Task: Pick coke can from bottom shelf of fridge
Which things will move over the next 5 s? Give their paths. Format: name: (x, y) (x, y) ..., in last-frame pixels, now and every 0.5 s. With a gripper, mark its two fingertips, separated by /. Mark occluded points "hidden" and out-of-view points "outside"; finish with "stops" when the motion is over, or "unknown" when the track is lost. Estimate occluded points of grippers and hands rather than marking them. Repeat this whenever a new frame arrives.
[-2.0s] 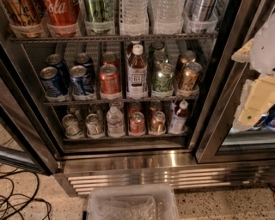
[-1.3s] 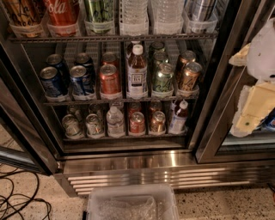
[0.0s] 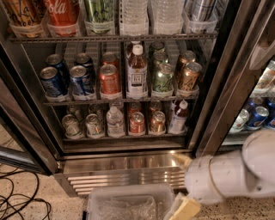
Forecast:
robot gripper: (170, 153)/(164, 218) (154, 178)/(145, 218) (139, 203)/(127, 218) (136, 195)/(118, 218) (134, 187)/(110, 218) (132, 183)/(108, 218) (129, 187)/(121, 218) (136, 181)/(125, 213) (161, 173)/(124, 192) (177, 165)/(124, 174) (177, 155)/(128, 162)

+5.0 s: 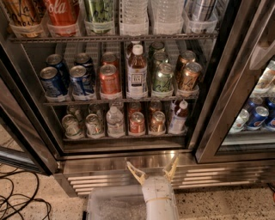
robot gripper: (177, 155)/(128, 162) (172, 146)/(126, 156) (166, 139)/(126, 150) (161, 134)/(121, 146) (158, 131)/(119, 145) (157, 131)/(117, 146) (156, 131)/(115, 147) (150, 128)/(115, 142) (150, 126)/(115, 137) (155, 127)/(121, 133) (155, 133)/(123, 138)

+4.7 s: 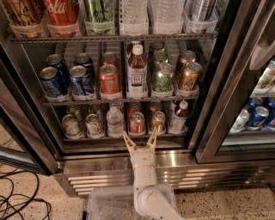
robot gripper: (156, 128)/(124, 132) (155, 135)/(122, 141) (153, 138)/(122, 144) (151, 134)/(121, 140) (148, 131)/(120, 138) (146, 128)/(119, 135) (145, 124)/(119, 130) (150, 122)/(124, 125) (148, 121)/(123, 124) (147, 119)/(123, 123) (145, 118)/(124, 121)

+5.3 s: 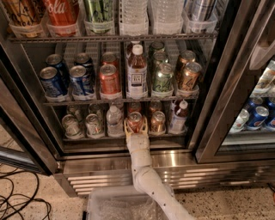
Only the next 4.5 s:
red coke can: (135, 123) (136, 124) (136, 126) (136, 129) (135, 136) (139, 142) (153, 144) (159, 149) (145, 141) (132, 133)
red coke can: (135, 112) (135, 112) (135, 112) (136, 114) (136, 121) (137, 123) (137, 123) (137, 123) hidden hidden
robot gripper: (145, 117)/(126, 119) (145, 118)/(126, 120) (145, 118)/(126, 121) (145, 121)/(125, 125) (143, 125)/(122, 135) (147, 130)/(125, 145) (162, 130)/(136, 148) (167, 130)/(138, 157) (151, 120)/(124, 152) (137, 112)/(111, 147)

